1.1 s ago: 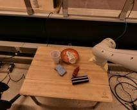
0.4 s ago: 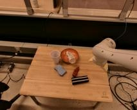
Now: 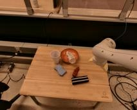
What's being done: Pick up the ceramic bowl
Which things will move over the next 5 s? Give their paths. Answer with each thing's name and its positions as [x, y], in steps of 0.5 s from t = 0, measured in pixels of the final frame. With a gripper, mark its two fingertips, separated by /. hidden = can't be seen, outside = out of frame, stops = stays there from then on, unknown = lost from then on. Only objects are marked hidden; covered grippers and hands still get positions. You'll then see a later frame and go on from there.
robot's right gripper: [90, 63]/[105, 70] [90, 63]/[105, 70] [90, 63]/[105, 70] [85, 57]/[98, 64] [74, 51]/[87, 56] [68, 49]/[81, 54] [73, 49]/[85, 54] [74, 51]/[85, 57] [72, 53]/[82, 58] [73, 53]/[83, 59] [75, 55]/[85, 61]

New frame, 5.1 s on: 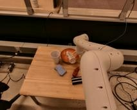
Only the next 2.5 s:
orange ceramic bowl: [70, 56] [69, 56] [68, 55] [70, 54] [76, 51] [77, 49]
small white bottle: [71, 58] [64, 58] [64, 57] [67, 56] [72, 51] [72, 49]
robot's right gripper: [75, 56]/[84, 62] [70, 58]/[79, 63] [72, 61]/[74, 62] [77, 57]/[77, 58] [83, 54]/[83, 54] [83, 53]/[84, 54]

